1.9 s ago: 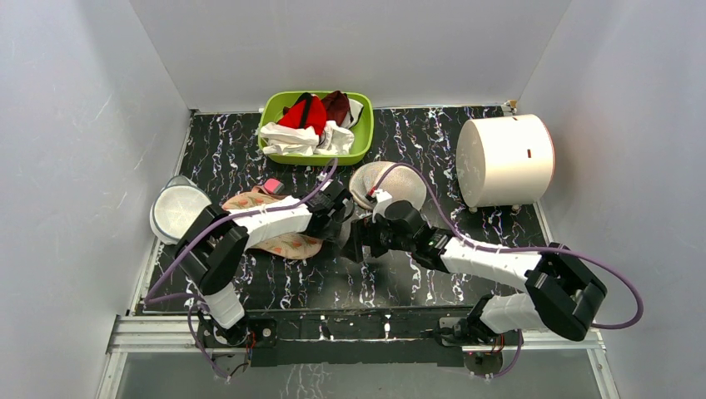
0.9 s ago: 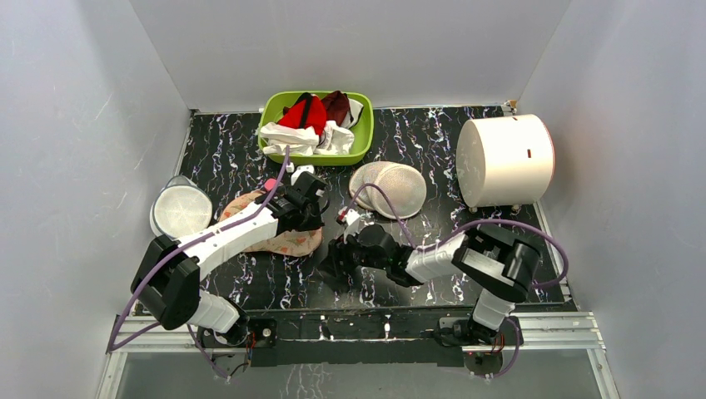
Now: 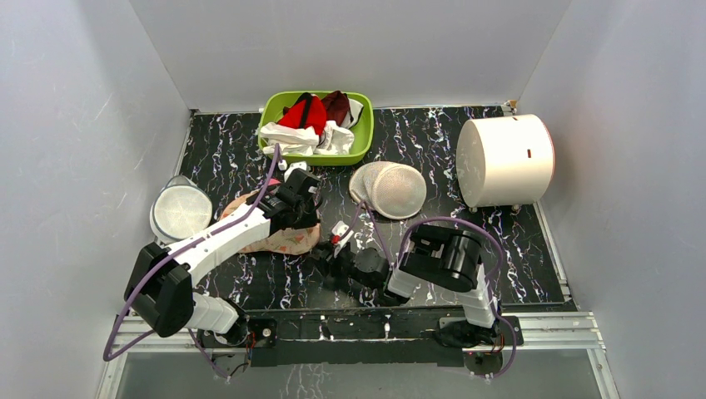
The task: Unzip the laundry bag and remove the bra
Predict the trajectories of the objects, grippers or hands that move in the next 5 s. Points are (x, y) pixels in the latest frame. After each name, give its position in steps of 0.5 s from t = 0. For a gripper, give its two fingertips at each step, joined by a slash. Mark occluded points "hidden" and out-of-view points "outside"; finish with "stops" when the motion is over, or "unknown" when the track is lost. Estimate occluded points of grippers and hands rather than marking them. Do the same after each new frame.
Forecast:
peach floral laundry bag: (271, 224) (271, 224) (272, 225) (276, 225) (278, 224) (280, 224) (279, 225) (301, 223) (314, 218) stops
robot's left gripper: (314, 220)/(314, 220) (314, 221)/(314, 221) (314, 221)/(314, 221) (289, 235)/(318, 228) (292, 261)/(306, 245) (307, 250)/(307, 250) (302, 253)/(302, 253) (314, 256)/(314, 256) (301, 254)/(321, 250) (322, 262)/(328, 258) (317, 260)/(317, 259)
robot's right gripper: (307, 254)/(314, 247) (306, 253)/(312, 246) (309, 251)/(309, 251) (315, 253)/(315, 253) (318, 255)/(318, 255) (317, 255)/(317, 255) (331, 245)/(331, 245) (345, 263)/(345, 263) (339, 268)/(339, 268) (331, 270)/(331, 270) (333, 268)/(333, 268)

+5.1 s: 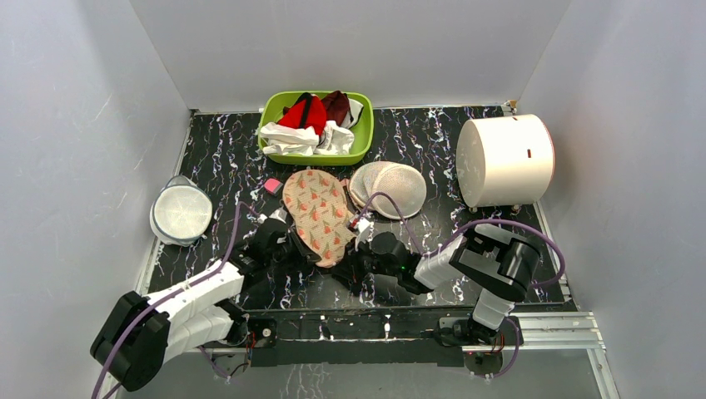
robot's left gripper: (319, 258)/(320, 258) (309, 263)/(310, 263) (300, 257)/(307, 254) (289, 261)/(310, 251) (302, 269)/(322, 258) (309, 265)/(312, 263) (302, 264)/(302, 264) (288, 262)/(297, 259) (296, 267)/(319, 255) (288, 275)/(309, 253) (308, 277)/(319, 253)
robot's right gripper: (332, 269)/(332, 269) (348, 258)/(348, 258) (343, 266)/(343, 266) (329, 266)/(329, 266) (327, 268)/(327, 268) (326, 272)/(326, 272) (337, 267)/(337, 267) (338, 261)/(338, 261) (325, 261)/(325, 261) stops

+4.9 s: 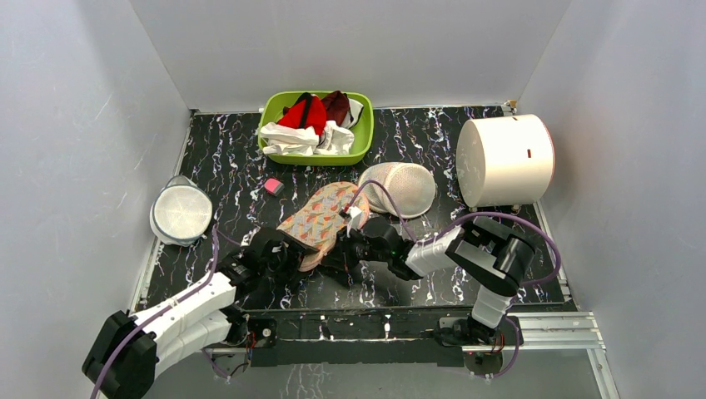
peach floral laundry bag: (323, 226) (318, 232) (312, 235) (310, 236) (305, 236) (299, 234) (296, 234) (297, 233) (300, 234) (306, 233) (313, 230)
robot's left gripper: (311, 269)/(318, 252) (295, 263)/(296, 262) (285, 262)/(286, 261) (271, 260)/(272, 260) (257, 264)/(285, 246) (295, 250)/(317, 237) (316, 265)/(333, 248) (317, 257)/(320, 252) (312, 259)/(312, 259) (312, 254)/(312, 254) (296, 265)/(317, 253)
robot's right gripper: (321, 262)/(321, 262) (324, 268)/(324, 268) (341, 258)/(341, 258) (355, 256)/(355, 256) (340, 261)/(340, 261) (336, 257)/(336, 257) (336, 255)/(336, 255) (333, 260)/(333, 260) (349, 258)/(349, 258) (362, 255)/(362, 255) (360, 256)/(360, 256)

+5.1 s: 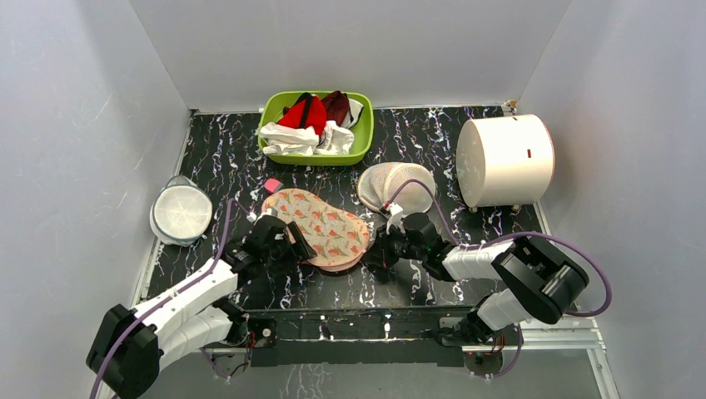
robot's left gripper: (297, 265)/(315, 254) (306, 274)/(325, 257) (320, 267)/(337, 252) (320, 262)/(323, 259) (316, 261)/(316, 261) (310, 265)/(310, 265) (293, 271)/(311, 262) (325, 255)/(346, 258) (330, 255)/(349, 266) (331, 258)/(336, 260) (324, 262)/(324, 262)
robot's right gripper: (362, 257)/(362, 257) (353, 257)/(353, 257) (348, 261)/(348, 261) (346, 263)/(346, 263) (350, 264)/(350, 264) (358, 255)/(358, 255) (357, 257)/(357, 257) (353, 259)/(353, 259) (351, 257)/(351, 257) (350, 258)/(350, 258) (348, 250)/(348, 250)

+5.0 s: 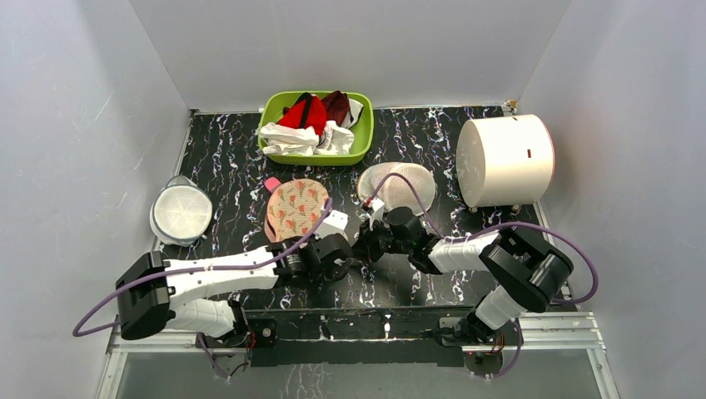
white mesh laundry bag: (397, 190) (397, 190) (397, 190) (397, 190) (397, 190) (419, 176) (425, 172) stops
robot's left gripper: (327, 260)/(327, 260) (322, 262)/(322, 262) (329, 266)/(329, 266) (324, 271)/(335, 275) (315, 267)/(346, 274) (309, 255)/(341, 260) (277, 222)/(312, 222) (267, 191)/(303, 187) (235, 207)/(269, 196) (215, 220)/(249, 205) (217, 220)/(252, 206)
robot's right gripper: (347, 252)/(347, 252) (343, 247)/(343, 247) (350, 245)/(351, 245) (365, 241)/(385, 231) (342, 221)/(365, 213) (364, 191)/(388, 190) (313, 236)/(331, 222) (314, 279)/(326, 259) (281, 276)/(291, 262) (281, 271)/(287, 264) (288, 265)/(288, 265)

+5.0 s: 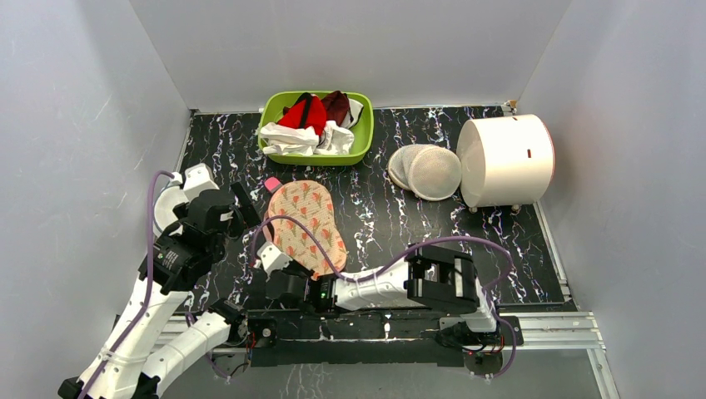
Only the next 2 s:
peach floral laundry bag: (306, 230) (306, 232) (312, 234) (324, 231) (336, 229)
robot's left gripper: (217, 220)/(251, 206) (221, 221)/(255, 208) (229, 227)/(263, 215) (258, 236)/(289, 227) (277, 246)/(305, 237)
robot's right gripper: (286, 266)/(286, 266) (297, 256)/(297, 256) (343, 240)/(343, 240) (374, 232)/(374, 232) (407, 244)/(409, 244)

